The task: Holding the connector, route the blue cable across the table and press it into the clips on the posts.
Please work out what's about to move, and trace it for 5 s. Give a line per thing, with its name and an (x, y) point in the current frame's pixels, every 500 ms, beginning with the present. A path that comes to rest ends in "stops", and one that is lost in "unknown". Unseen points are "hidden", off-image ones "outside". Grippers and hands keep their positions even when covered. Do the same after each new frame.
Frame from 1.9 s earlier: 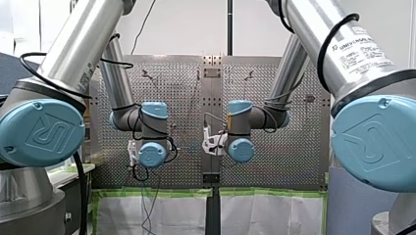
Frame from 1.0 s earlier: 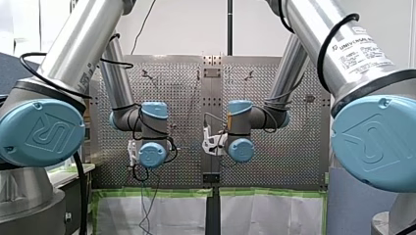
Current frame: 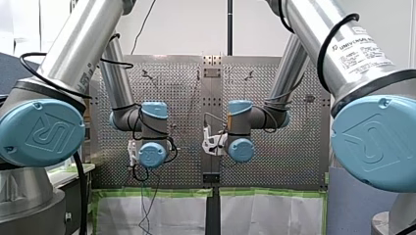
blue cable with connector: (159, 180) (159, 180) (158, 179) (158, 179) (159, 179) (157, 175) (151, 166) (146, 159) (144, 152) (140, 144) (139, 141)
robot's left gripper: (169, 142) (169, 141) (169, 139) (169, 139) (169, 139) (166, 138) (157, 120) (151, 103) (147, 92) (144, 77) (143, 63)
robot's right gripper: (222, 140) (222, 140) (222, 140) (222, 146) (226, 155) (222, 143) (212, 117) (196, 108) (190, 100) (186, 89) (182, 76)

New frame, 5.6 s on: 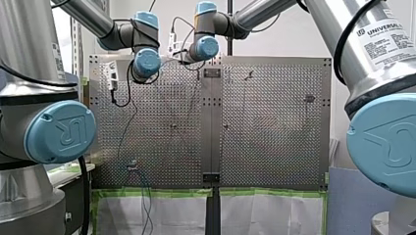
blue cable with connector: (137, 137) (139, 136) (142, 138) (135, 137) (136, 137) (138, 135) (142, 136) (143, 137) (138, 137) (131, 136) (128, 136)
robot's left gripper: (140, 76) (146, 80) (146, 81) (139, 79) (138, 81) (144, 74) (151, 78) (155, 77) (143, 76) (132, 72) (127, 72)
robot's right gripper: (181, 60) (179, 44) (179, 48) (177, 56) (172, 56) (172, 57) (171, 58) (171, 60) (171, 61) (170, 69) (171, 71)

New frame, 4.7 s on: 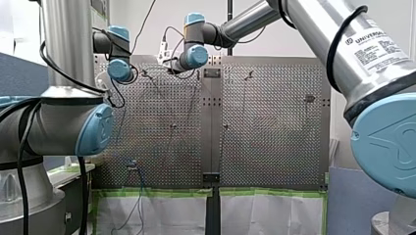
robot's left gripper: (128, 74) (130, 74) (136, 71) (136, 70) (130, 71) (131, 73) (129, 72) (131, 72) (145, 68) (155, 74) (156, 79)
robot's right gripper: (170, 70) (170, 70) (174, 74) (180, 74) (184, 74) (185, 74) (184, 73) stops

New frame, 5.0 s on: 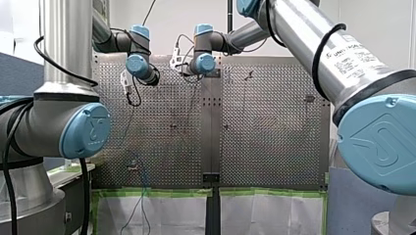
robot's left gripper: (156, 79) (157, 78) (153, 78) (153, 87) (153, 101) (157, 114) (158, 124) (160, 125) stops
robot's right gripper: (182, 72) (182, 72) (182, 73) (183, 87) (188, 103) (192, 117) (190, 127) (192, 126) (194, 125) (194, 129) (198, 129)

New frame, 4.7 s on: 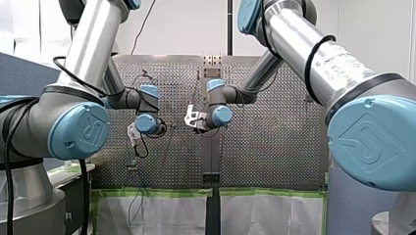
robot's left gripper: (161, 127) (163, 127) (161, 121) (158, 125) (159, 126) (167, 117) (185, 113) (188, 116) (188, 129) (188, 134) (186, 125)
robot's right gripper: (196, 129) (200, 130) (205, 129) (206, 129) (208, 129) (209, 130) (211, 130) stops

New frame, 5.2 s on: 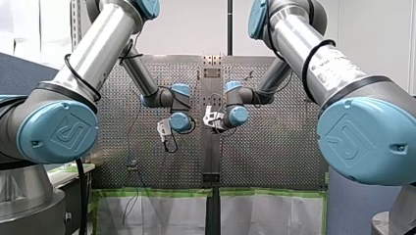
blue cable with connector: (146, 130) (146, 129) (146, 127) (146, 124) (147, 121) (146, 117) stops
robot's left gripper: (188, 123) (185, 123) (184, 115) (183, 103) (187, 84) (187, 63) (191, 68) (188, 72) (187, 74) (188, 79) (185, 81)
robot's right gripper: (214, 129) (214, 128) (214, 114) (218, 100) (220, 81) (222, 62) (220, 67) (221, 74) (224, 78) (231, 74) (232, 74)

